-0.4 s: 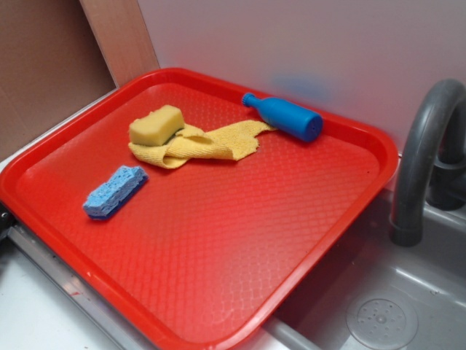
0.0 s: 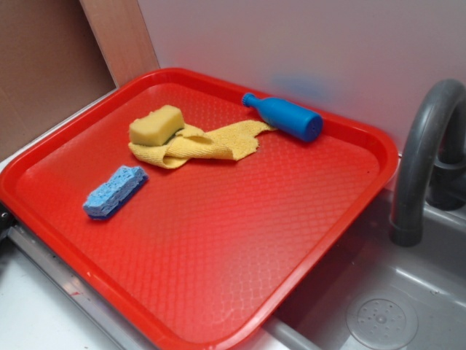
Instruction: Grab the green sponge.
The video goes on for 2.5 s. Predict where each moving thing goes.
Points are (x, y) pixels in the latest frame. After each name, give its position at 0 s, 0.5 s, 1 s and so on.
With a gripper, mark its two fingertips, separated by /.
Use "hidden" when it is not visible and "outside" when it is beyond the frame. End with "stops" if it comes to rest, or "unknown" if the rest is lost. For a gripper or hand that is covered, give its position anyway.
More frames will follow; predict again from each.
yellow and green sponge: (157, 127) (157, 127) (157, 127) (156, 126) (154, 124) (143, 122)
yellow cloth: (201, 144) (201, 144) (201, 144) (201, 144) (199, 143) (187, 144)
robot's right gripper: outside outside (69, 61)/(101, 65) (122, 111)/(154, 119) (121, 113)/(153, 124) (115, 107)/(136, 115)

